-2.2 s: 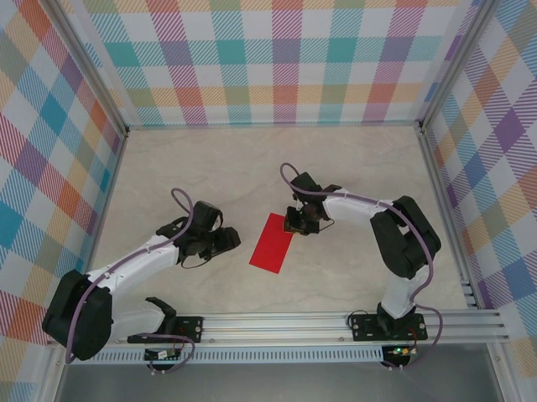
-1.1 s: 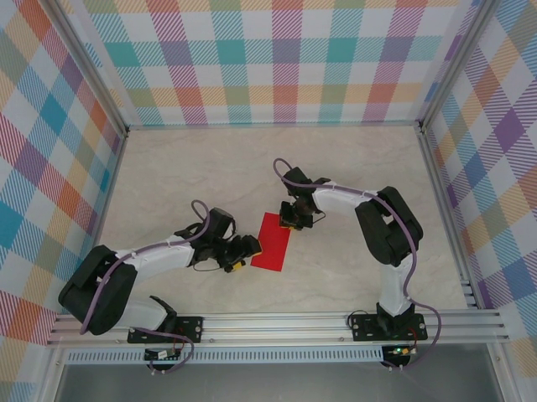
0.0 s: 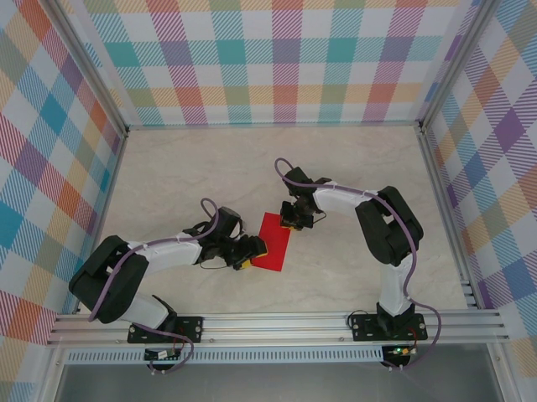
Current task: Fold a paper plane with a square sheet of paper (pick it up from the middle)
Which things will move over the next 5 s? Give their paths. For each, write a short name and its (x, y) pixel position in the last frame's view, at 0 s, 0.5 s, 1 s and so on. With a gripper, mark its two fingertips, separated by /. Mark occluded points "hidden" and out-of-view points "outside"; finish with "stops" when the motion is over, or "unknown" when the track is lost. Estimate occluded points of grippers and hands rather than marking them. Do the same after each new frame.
robot's left gripper: (255, 261)/(266, 254) (264, 252)/(273, 246) (272, 247)/(281, 241) (271, 245)/(277, 242) (271, 245)/(275, 242) (271, 245)/(276, 242) (275, 244)/(279, 241) (274, 247)/(278, 244) (273, 248)/(277, 246) (272, 250)/(275, 247) (276, 247)/(280, 245)
robot's right gripper: (284, 227)/(287, 228) (284, 227)/(287, 228) (283, 226)/(286, 227) (282, 230)/(290, 233) (281, 242)/(288, 245) (282, 245)/(284, 246) stops

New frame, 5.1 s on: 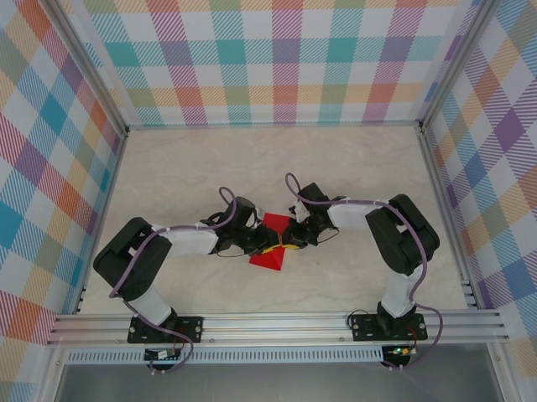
robot's left gripper: (277, 247)/(280, 244) (276, 250)/(279, 248) (276, 250)/(278, 248) (274, 251)/(277, 250) (275, 251)/(277, 250) (274, 251)/(276, 250) (274, 250)/(276, 249) (270, 248)/(271, 247) (268, 245)/(270, 244) (261, 239)/(262, 238) (257, 230)/(259, 229)

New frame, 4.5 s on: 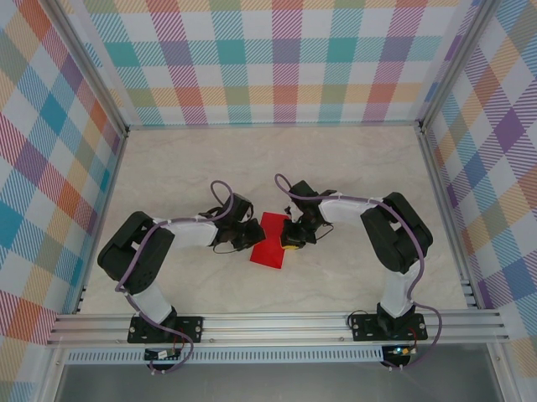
robot's right gripper: (284, 248)/(285, 248) (284, 248)/(285, 248) (284, 248)/(284, 248) (280, 240)/(283, 240) (272, 259)/(274, 259) (273, 262)/(275, 263) (275, 264)/(277, 264) (280, 270)/(281, 270) (274, 259)/(276, 259) (274, 263)/(276, 263) (283, 272)/(284, 272)

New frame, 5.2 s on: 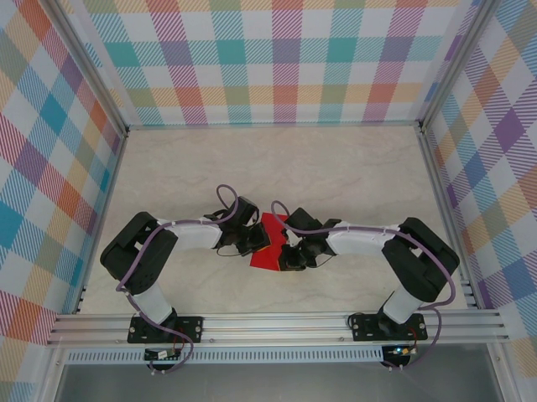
robot's left gripper: (268, 246)/(268, 246) (268, 246)/(269, 245) (273, 254)/(274, 254) (272, 256)/(272, 256) (266, 249)/(266, 248) (258, 239)/(259, 239) (246, 231)/(248, 230) (234, 242)/(244, 235) (240, 243)/(251, 234) (252, 247)/(260, 239) (263, 242)/(270, 236)
robot's right gripper: (281, 269)/(282, 269) (279, 265)/(280, 265) (279, 265)/(280, 266) (279, 266)/(280, 266) (281, 268)/(282, 268) (281, 268)/(282, 268) (275, 262)/(281, 262) (274, 233)/(287, 234) (276, 238)/(285, 239) (282, 240)/(284, 241) (283, 241)/(284, 241)

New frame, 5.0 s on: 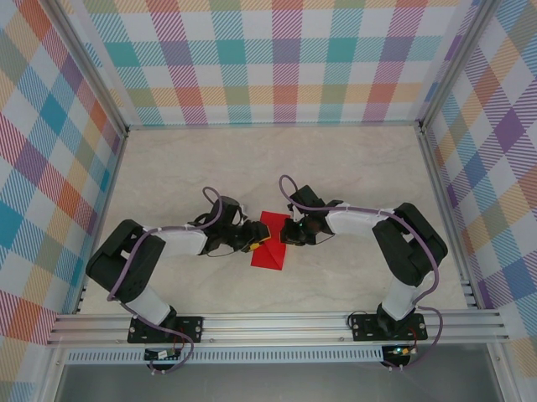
red folded paper: (271, 240) (271, 240) (267, 227) (221, 206) (222, 212) (250, 223) (253, 225) (254, 228) (255, 228) (255, 229) (265, 236)
robot's left gripper: (263, 242)/(270, 236) (269, 240)/(271, 239) (262, 226)/(263, 226) (221, 200)/(222, 200) (233, 216)/(234, 217) (255, 231)/(261, 234) (262, 222)/(280, 224) (199, 230)/(221, 219) (187, 242)/(207, 227) (189, 244)/(209, 228) (200, 238)/(218, 223)
robot's right gripper: (283, 241)/(284, 241) (282, 237)/(290, 238) (290, 214)/(317, 219) (309, 212)/(338, 220) (325, 216)/(353, 229) (333, 219)/(360, 234) (325, 218)/(352, 232) (271, 218)/(290, 222) (232, 234)/(246, 234) (234, 243)/(247, 238) (251, 252)/(264, 244)

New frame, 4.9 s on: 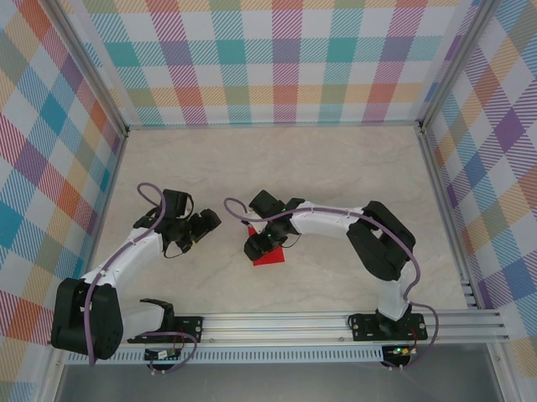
robot's left gripper: (197, 239)/(216, 224) (227, 233)/(239, 225) (252, 233)/(259, 229) (251, 234)/(258, 230) (251, 234)/(258, 230) (252, 234)/(259, 230) (254, 232)/(261, 228) (249, 231)/(256, 227) stops
robot's right gripper: (250, 256)/(262, 248) (272, 245)/(288, 247) (274, 252)/(289, 257) (273, 250)/(287, 256) (272, 251)/(283, 256) (276, 251)/(279, 252) (272, 247)/(273, 248) (268, 245)/(268, 245) (265, 244)/(266, 244) (263, 245)/(264, 245) (260, 243)/(261, 244)

